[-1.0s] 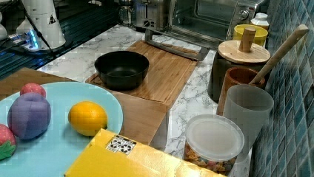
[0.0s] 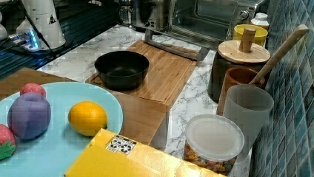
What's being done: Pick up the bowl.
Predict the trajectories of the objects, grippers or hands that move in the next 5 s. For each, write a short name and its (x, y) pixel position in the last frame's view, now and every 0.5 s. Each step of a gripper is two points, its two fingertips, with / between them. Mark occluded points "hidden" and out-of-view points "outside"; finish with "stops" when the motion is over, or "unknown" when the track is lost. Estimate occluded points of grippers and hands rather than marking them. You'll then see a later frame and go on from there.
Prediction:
black bowl: (122, 70) (122, 70) (122, 70) (122, 70) (122, 70) (122, 70) (122, 70) (122, 70) (124, 70) (124, 56) (135, 44)
black robot gripper: (142, 22)/(145, 21) (113, 34)/(117, 34) (101, 43)/(109, 43) (92, 51)/(105, 49) (87, 59)/(104, 56) (88, 66)/(105, 62) (88, 73)/(106, 69) (91, 75)/(103, 72) (97, 75)/(99, 74) (99, 56)/(102, 55) (111, 44)/(114, 43)

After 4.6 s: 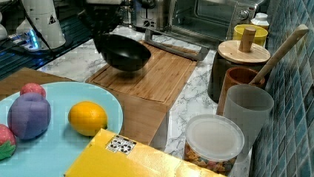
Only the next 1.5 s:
black bowl: (125, 53) (138, 42) (151, 30) (165, 19)
black robot gripper: (99, 53)/(102, 52) (114, 42)/(117, 41) (129, 32)/(131, 31) (143, 21)/(146, 20)

